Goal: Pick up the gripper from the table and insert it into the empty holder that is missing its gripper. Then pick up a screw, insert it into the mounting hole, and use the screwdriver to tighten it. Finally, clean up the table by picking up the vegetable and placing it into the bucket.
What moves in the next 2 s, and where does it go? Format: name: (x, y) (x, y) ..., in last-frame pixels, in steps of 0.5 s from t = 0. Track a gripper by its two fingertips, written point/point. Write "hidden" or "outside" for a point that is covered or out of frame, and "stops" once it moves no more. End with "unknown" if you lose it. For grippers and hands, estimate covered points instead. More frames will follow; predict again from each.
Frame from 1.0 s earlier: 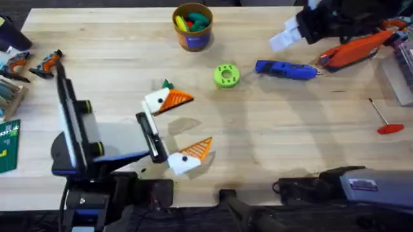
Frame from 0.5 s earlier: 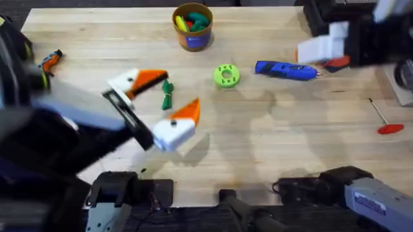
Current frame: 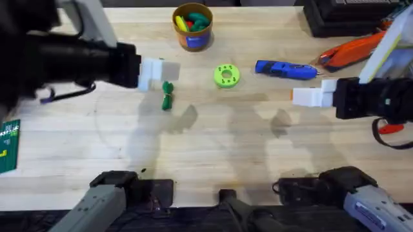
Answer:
green toy vegetable: (167, 95) (167, 95) (167, 95) (166, 82) (172, 31)
left gripper: (139, 68)/(173, 77) (139, 78)/(173, 84) (151, 94)/(177, 96) (159, 82)/(172, 84) outside

